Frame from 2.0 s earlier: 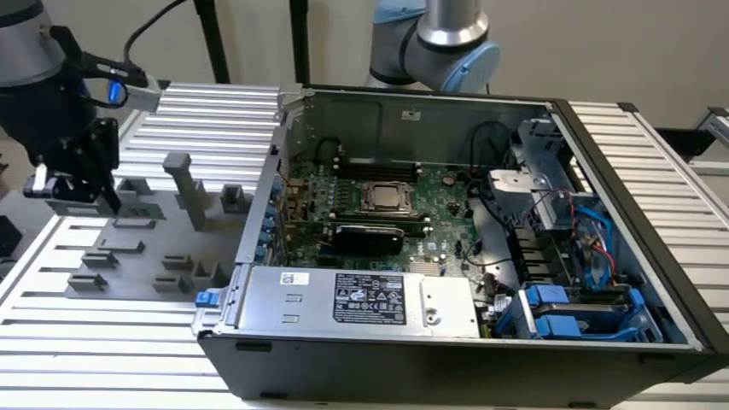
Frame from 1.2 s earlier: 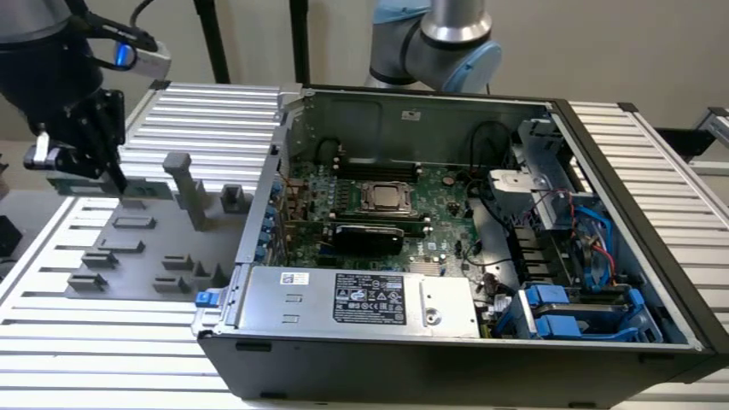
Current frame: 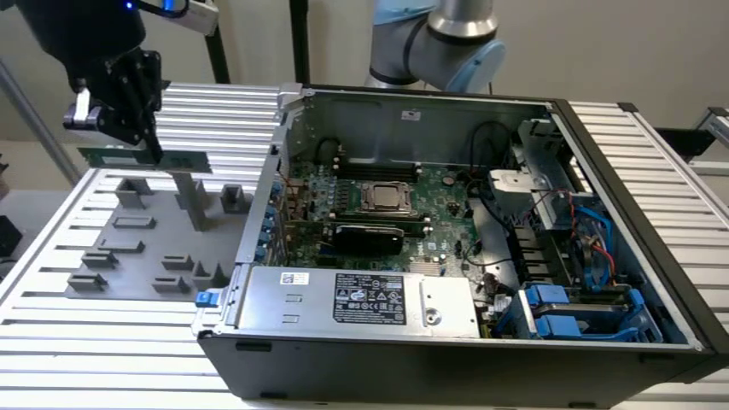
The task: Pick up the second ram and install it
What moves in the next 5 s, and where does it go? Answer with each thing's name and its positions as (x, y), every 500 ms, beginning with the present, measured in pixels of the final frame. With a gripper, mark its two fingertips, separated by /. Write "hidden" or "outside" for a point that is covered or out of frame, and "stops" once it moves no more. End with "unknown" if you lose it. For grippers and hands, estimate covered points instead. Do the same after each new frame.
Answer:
green RAM stick: (145, 159) (163, 151) (184, 148) (205, 147) (228, 147) (251, 148) (273, 148) (294, 150) (315, 151) (337, 152) (358, 154)
gripper: (154, 160)/(154, 160) (173, 152)/(173, 152) (194, 149)/(194, 149) (216, 148)/(216, 148) (238, 149)/(238, 149) (260, 149)/(260, 149) (282, 150)/(282, 150) (304, 150)/(304, 150) (325, 151)/(325, 151) (347, 153)/(347, 153) (366, 156)/(366, 156)

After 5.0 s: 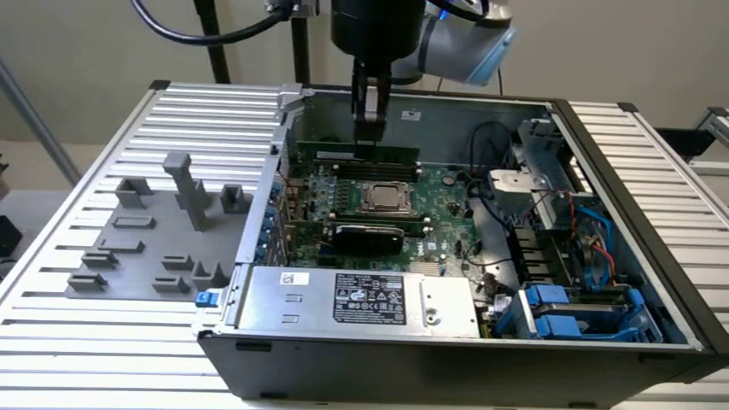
green RAM stick: (358, 154) (370, 154) (377, 153) (380, 151) (383, 153) (386, 156) (388, 159) stops
gripper: (366, 156)/(366, 156) (378, 156)/(378, 156) (384, 155)/(384, 155) (386, 152)/(386, 152) (388, 152)/(388, 152) (392, 155)/(392, 155) (396, 160)/(396, 160) stops

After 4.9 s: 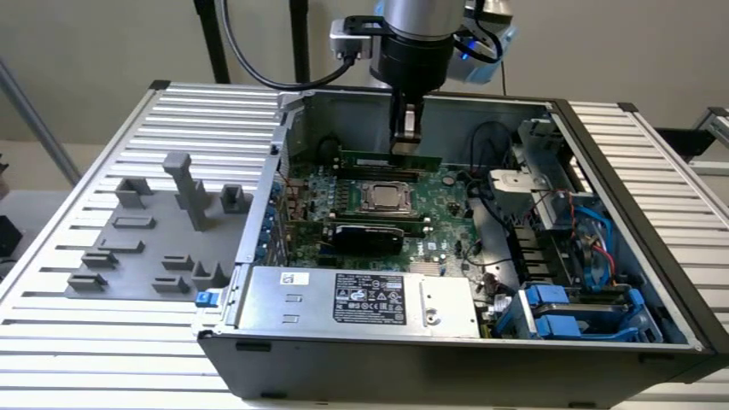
green RAM stick: (391, 162) (387, 165) (382, 169) (380, 174) (380, 179) (382, 183) (383, 188) (383, 193) (383, 198) (382, 202) (381, 206)
gripper: (396, 163)/(396, 163) (392, 166)/(392, 166) (384, 171)/(384, 171) (384, 176)/(384, 176) (384, 180)/(384, 180) (386, 185)/(386, 185) (387, 190)/(387, 190) (388, 194)/(388, 194) (387, 198)/(387, 198) (387, 203)/(387, 203) (386, 207)/(386, 207)

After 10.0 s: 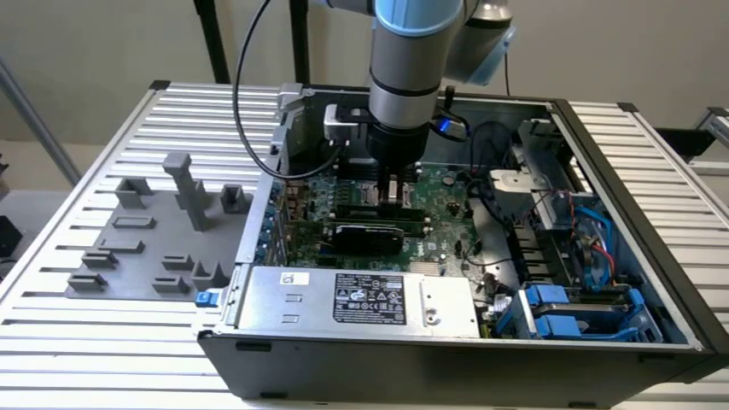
gripper: (385, 213)/(385, 213) (385, 214)/(385, 214) (385, 214)/(385, 214) (385, 214)/(385, 214) (384, 214)/(384, 214) (384, 214)/(384, 214) (385, 188)/(385, 231) (386, 181)/(386, 224) (385, 205)/(385, 205) stops

